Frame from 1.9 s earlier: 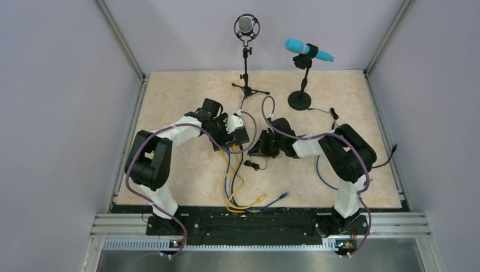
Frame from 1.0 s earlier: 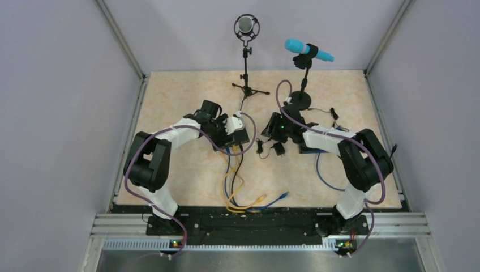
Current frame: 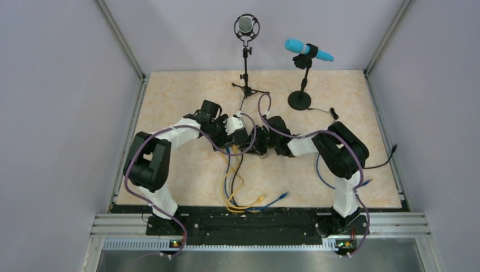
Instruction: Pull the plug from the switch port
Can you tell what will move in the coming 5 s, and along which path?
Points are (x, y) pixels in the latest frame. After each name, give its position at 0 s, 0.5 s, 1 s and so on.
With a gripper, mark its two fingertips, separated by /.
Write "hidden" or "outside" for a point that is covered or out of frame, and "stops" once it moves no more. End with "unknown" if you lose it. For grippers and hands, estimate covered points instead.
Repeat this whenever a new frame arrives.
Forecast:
black network cable: (236, 185) (236, 185) (236, 185) (236, 185) (236, 185) (236, 185) (237, 185) (238, 186) (242, 179) (239, 171) (240, 156)
robot's left gripper: (221, 133)/(225, 147) (221, 133)/(225, 147) (221, 134)/(225, 147) (221, 134)/(225, 147) (221, 134)/(225, 147) (221, 134)/(225, 147) (221, 134)/(225, 147) (221, 134)/(225, 147) (219, 131)/(226, 148) (214, 132)/(223, 148) (207, 118)/(222, 131)
robot's right gripper: (239, 148)/(244, 151) (242, 145)/(244, 147) (239, 144)/(242, 146) (240, 145)/(241, 145) (240, 145)/(241, 146) (241, 145)/(242, 145) (242, 146)/(243, 146) (248, 149)/(249, 150) (251, 131)/(251, 131) (246, 121)/(246, 121) (252, 109)/(251, 109)

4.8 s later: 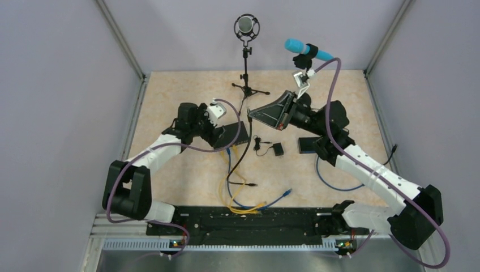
black network cable: (240, 156) (240, 154) (227, 149) (274, 152) (285, 162) (278, 170) (274, 171) (268, 167) (266, 159) (267, 156) (271, 156)
robot's left gripper: (210, 121)/(223, 136) (194, 112)/(213, 122) (182, 109)/(202, 115) (170, 106)/(192, 107) (168, 109)/(190, 108) (169, 109)/(191, 108) (167, 119)/(190, 120) (167, 120)/(190, 122) (168, 121)/(191, 123) stops
robot's right gripper: (249, 112)/(249, 112) (250, 103)/(250, 102) (231, 98)/(231, 97) (304, 82)/(305, 82) (279, 99)/(281, 99) (265, 122)/(266, 122) (260, 119)/(261, 119) (254, 115)/(254, 115) (263, 110)/(264, 110) (277, 103)/(278, 103) (265, 106)/(266, 106)

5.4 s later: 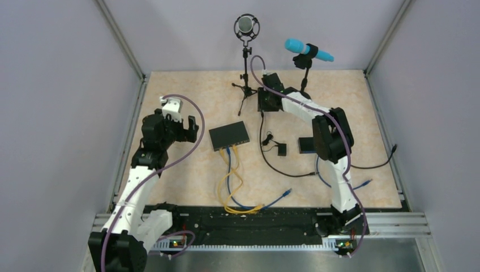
black network cable: (271, 156) (271, 156) (270, 155) (266, 153) stops
robot's left gripper: (176, 121)/(197, 126) (179, 121)/(199, 127) (179, 122)/(200, 127) (180, 122)/(200, 128) (186, 123)/(205, 130) (206, 128)/(219, 142) (212, 134)/(222, 149) (214, 132)/(224, 148) stops
robot's right gripper: (259, 110)/(267, 110) (265, 129)/(274, 128) (261, 155)/(267, 154) (257, 151)/(257, 151) (252, 147)/(259, 146) (241, 146)/(247, 148) (235, 150)/(240, 152) (235, 151)/(240, 154) (233, 147)/(238, 150) (234, 144)/(238, 147) (247, 140)/(253, 144)

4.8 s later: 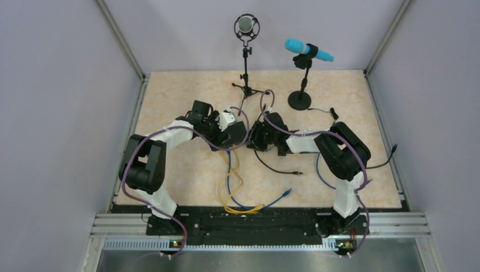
robot's right gripper: (242, 142)/(247, 146) (247, 141)/(255, 144) (235, 145)/(241, 148) (232, 145)/(235, 148) (233, 146)/(235, 148) (233, 146)/(235, 148) (232, 144)/(235, 147) (233, 145)/(235, 147) (231, 144)/(235, 147) (234, 146)/(235, 147) (236, 148)/(236, 148)

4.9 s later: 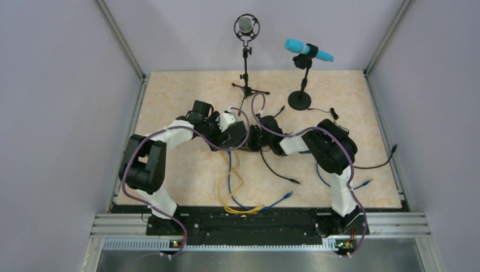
yellow network cable: (229, 189) (228, 192) (236, 180) (230, 175) (211, 169) (246, 149) (285, 146) (275, 154) stops
robot's left gripper: (216, 132)/(223, 147) (218, 133)/(225, 148) (213, 131)/(223, 146) (184, 109)/(204, 116) (142, 116)/(165, 110) (140, 121)/(162, 113) (157, 114)/(178, 111) (164, 112)/(185, 111) (165, 114)/(185, 110) (183, 115)/(201, 116) (203, 121)/(217, 133)
robot's right gripper: (235, 147)/(235, 147) (234, 152)/(234, 152) (238, 138)/(238, 138) (223, 133)/(223, 133) (195, 136)/(195, 136) (238, 103)/(238, 102) (293, 115)/(293, 115) (276, 119)/(277, 119) (271, 113)/(284, 113) (256, 118)/(266, 119) (235, 140)/(242, 142)

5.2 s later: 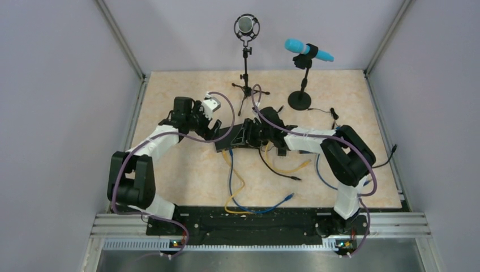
robot's left gripper: (207, 121)/(220, 134) (215, 130)/(225, 145) (219, 132)/(227, 148) stops

